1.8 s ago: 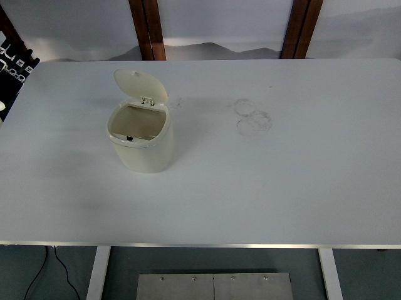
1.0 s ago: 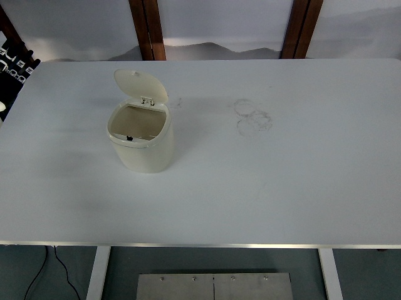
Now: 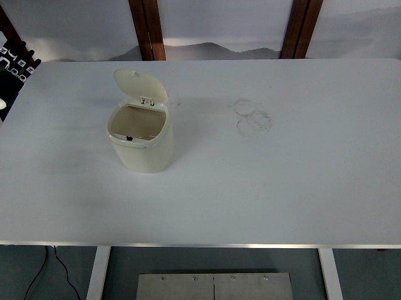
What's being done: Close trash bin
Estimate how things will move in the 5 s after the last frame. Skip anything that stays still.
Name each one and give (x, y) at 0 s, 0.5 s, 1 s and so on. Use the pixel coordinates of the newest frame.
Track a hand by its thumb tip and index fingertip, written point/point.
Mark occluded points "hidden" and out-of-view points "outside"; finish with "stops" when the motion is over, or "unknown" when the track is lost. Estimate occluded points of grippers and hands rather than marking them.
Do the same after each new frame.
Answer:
black and white robot hand: (25, 46)/(13, 39) (40, 24)/(29, 18) (68, 16)/(57, 8) (96, 16)/(85, 2) (119, 48)/(116, 14) (129, 70)/(133, 31) (121, 95)/(136, 52) (105, 114)/(126, 68) (105, 117)/(129, 70) (103, 118)/(127, 72) (100, 119)/(125, 73)

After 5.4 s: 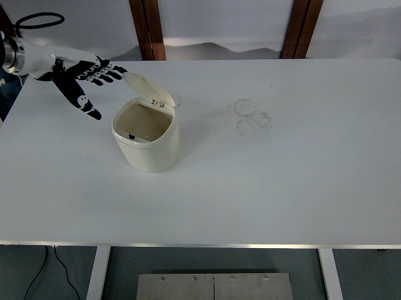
cream trash bin with hinged lid: (147, 125) (147, 124) (147, 124) (147, 125) (147, 128) (147, 134) stops
black and white robot hand: (100, 119)/(127, 72) (104, 105)/(130, 57) (118, 101)/(145, 54) (131, 109)/(162, 63) (137, 127)/(172, 80) (127, 149)/(164, 103) (126, 160)/(167, 113) (117, 166)/(157, 119) (112, 172)/(152, 125) (111, 173)/(150, 127) (109, 173)/(146, 127)

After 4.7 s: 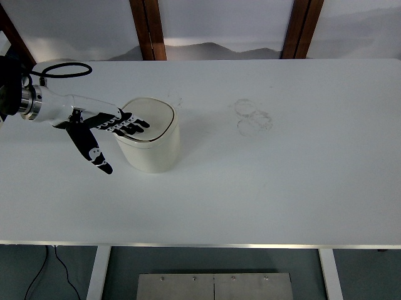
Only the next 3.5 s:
black and white robot hand: (111, 173)/(149, 127) (107, 173)/(144, 127) (105, 173)/(141, 127) (105, 168)/(139, 122) (110, 132)/(140, 83) (118, 67)/(139, 19) outside outside

